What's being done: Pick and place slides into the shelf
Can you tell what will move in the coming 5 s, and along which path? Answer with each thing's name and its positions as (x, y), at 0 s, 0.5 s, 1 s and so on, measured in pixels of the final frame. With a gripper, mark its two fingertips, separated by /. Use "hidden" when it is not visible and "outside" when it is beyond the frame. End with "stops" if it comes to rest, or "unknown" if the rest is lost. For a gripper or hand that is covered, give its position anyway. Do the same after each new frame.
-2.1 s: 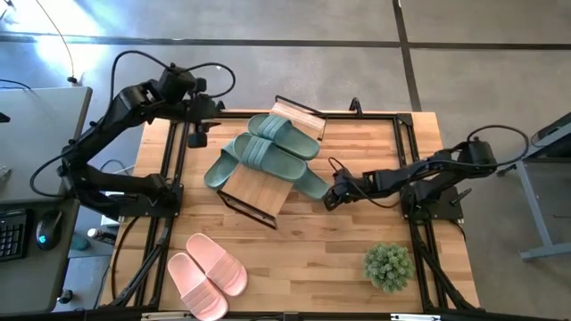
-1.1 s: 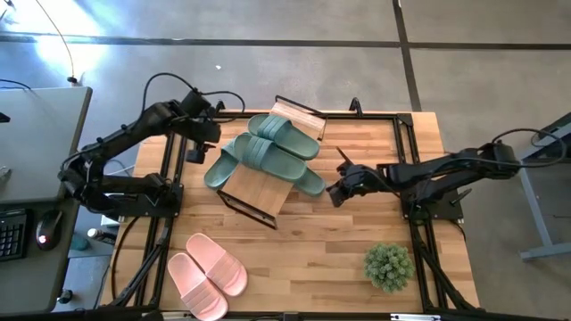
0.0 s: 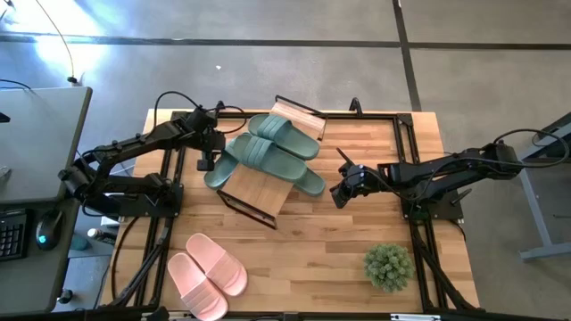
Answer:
green slide sandal: (227, 160) (227, 160) (227, 158) (227, 156) (225, 150) (224, 140) (226, 126) (228, 114) (231, 104) (234, 94) (240, 97)
robot's left gripper: (222, 144)/(221, 153) (223, 143)/(223, 152) (226, 142)/(226, 151) (228, 143)/(228, 145) (224, 140)/(224, 141) (217, 126)/(217, 126) (216, 115)/(216, 115) (215, 104)/(215, 104) (214, 79)/(214, 79) (222, 80)/(222, 80) (233, 84)/(233, 84)
robot's right gripper: (330, 190)/(330, 190) (330, 190)/(330, 190) (330, 190)/(330, 190) (330, 191)/(330, 191) (330, 191)/(330, 191) (330, 190)/(330, 190) (330, 190)/(330, 190) (328, 187)/(328, 187) (325, 183)/(325, 183) (309, 145)/(309, 145) (264, 147)/(264, 139)

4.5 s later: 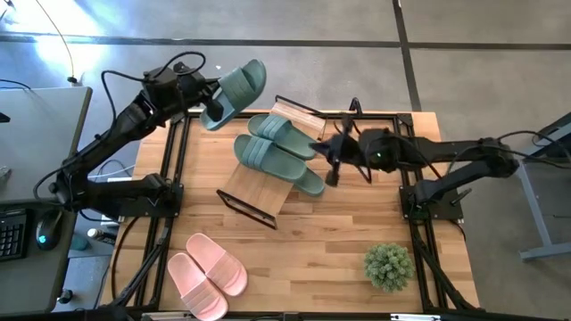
green slide sandal: (234, 94) (240, 97) (246, 101) (249, 104) (251, 107) (251, 108) (251, 108) (253, 110) (255, 112) (258, 112) (260, 113)
robot's left gripper: (222, 80)/(222, 80) (233, 84)/(233, 84) (235, 87)/(235, 87) (240, 89)/(240, 89) (241, 92)/(241, 92) (242, 92)/(242, 92) (242, 92)/(242, 92) (244, 95)/(244, 95) (246, 97)/(246, 97) (250, 101)/(250, 101) (250, 102)/(250, 102)
robot's right gripper: (309, 145)/(309, 145) (264, 147)/(264, 139) (234, 153)/(232, 147) (235, 145)/(232, 139) (237, 141)/(234, 136) (244, 140)/(239, 131) (245, 144)/(237, 137) (243, 143)/(235, 136) (246, 138)/(238, 131) (247, 132)/(241, 127) (242, 132)/(242, 131)

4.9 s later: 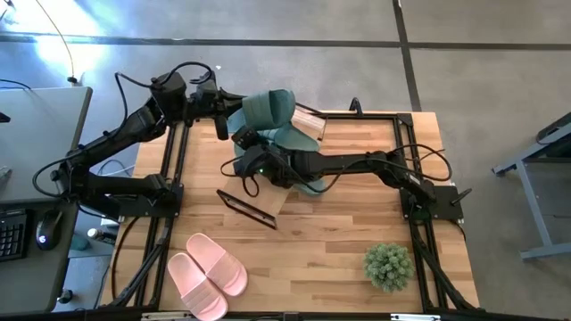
green slide sandal: (260, 112) (260, 115) (260, 118) (260, 120) (261, 121) (261, 121) (262, 120) (263, 123) (273, 122) (285, 121) (300, 138)
robot's left gripper: (250, 102)/(250, 102) (250, 102)/(250, 102) (250, 103)/(250, 103) (250, 103)/(250, 103) (251, 105)/(251, 105) (253, 106)/(253, 106) (254, 107)/(254, 107) (254, 109)/(254, 110) (253, 112)/(254, 117) (250, 109)/(250, 121) (241, 137)/(234, 149)
robot's right gripper: (244, 128)/(244, 128) (249, 136)/(250, 132) (336, 81)/(350, 75) (327, 107)/(333, 107) (296, 108)/(301, 109) (285, 111)/(291, 112) (290, 112)/(291, 112) (294, 112)/(294, 112) (301, 109)/(301, 109) (312, 109)/(312, 109) (339, 124)/(339, 124)

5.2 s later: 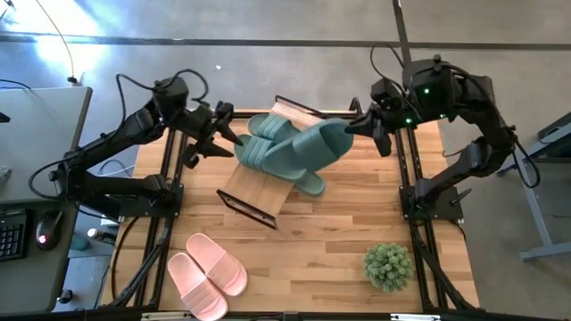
green slide sandal: (309, 149) (323, 184) (317, 207) (309, 208) (306, 208) (306, 208) (304, 208) (302, 207) (303, 211) (307, 210) (309, 189)
robot's left gripper: (243, 146)/(235, 156) (264, 165)/(257, 175) (270, 163)/(266, 175) (280, 192)/(275, 203) (302, 194)/(297, 205) (305, 188)/(301, 199) (305, 186)/(302, 197) (305, 188)/(302, 198) (309, 199)/(306, 205) (310, 196)/(309, 198) (313, 184)/(312, 187)
robot's right gripper: (345, 131)/(345, 131) (352, 162)/(352, 162) (332, 187)/(332, 187) (315, 192)/(315, 192) (316, 196)/(316, 196) (316, 195)/(316, 195) (313, 196)/(313, 196) (310, 194)/(310, 194) (310, 195)/(310, 195) (313, 197)/(314, 193) (336, 189)/(338, 180)

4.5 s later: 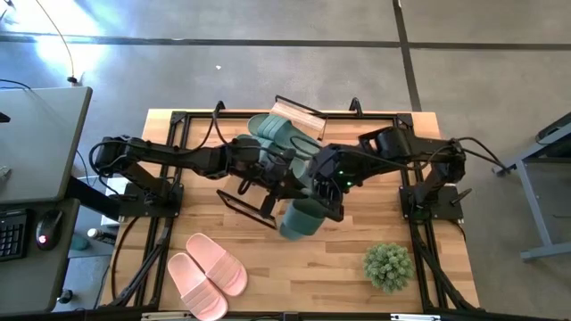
green slide sandal: (307, 210) (309, 189) (309, 169) (297, 152) (289, 135) (297, 121) (296, 119) stops
robot's left gripper: (310, 196)/(309, 198) (313, 184)/(312, 187) (309, 131)/(308, 134) (294, 97)/(293, 98) (289, 89)/(288, 89) (295, 76)/(294, 76) (294, 72)/(294, 72) (292, 67)/(291, 67) stops
robot's right gripper: (313, 197)/(314, 193) (336, 189)/(338, 180) (343, 186)/(345, 175) (325, 176)/(322, 170) (306, 169)/(302, 166) (296, 182)/(292, 179) (291, 180)/(288, 176) (290, 186)/(286, 179) (294, 170)/(288, 165) (296, 157)/(292, 153) (292, 158)/(290, 154)

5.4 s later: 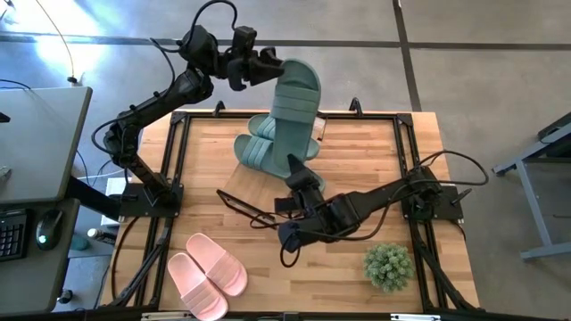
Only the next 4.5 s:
green slide sandal: (295, 117) (318, 141) (341, 165) (363, 189) (357, 187) (351, 186) (346, 185) (344, 188) stops
robot's left gripper: (293, 68)/(286, 73) (285, 65)/(274, 73) (281, 69)/(268, 78) (280, 69)/(268, 79) (281, 69)/(269, 79) (281, 68)/(269, 79) (282, 71)/(271, 81) (283, 71)/(271, 81) (282, 72)/(271, 82) (279, 80)/(265, 91)
robot's right gripper: (292, 156)/(292, 155) (309, 159)/(309, 157) (355, 178)/(355, 175) (369, 203)/(369, 200) (355, 196)/(355, 194) (346, 205)/(346, 202) (343, 211)/(345, 200) (341, 217)/(346, 200) (341, 226)/(347, 211) (325, 219)/(325, 218)

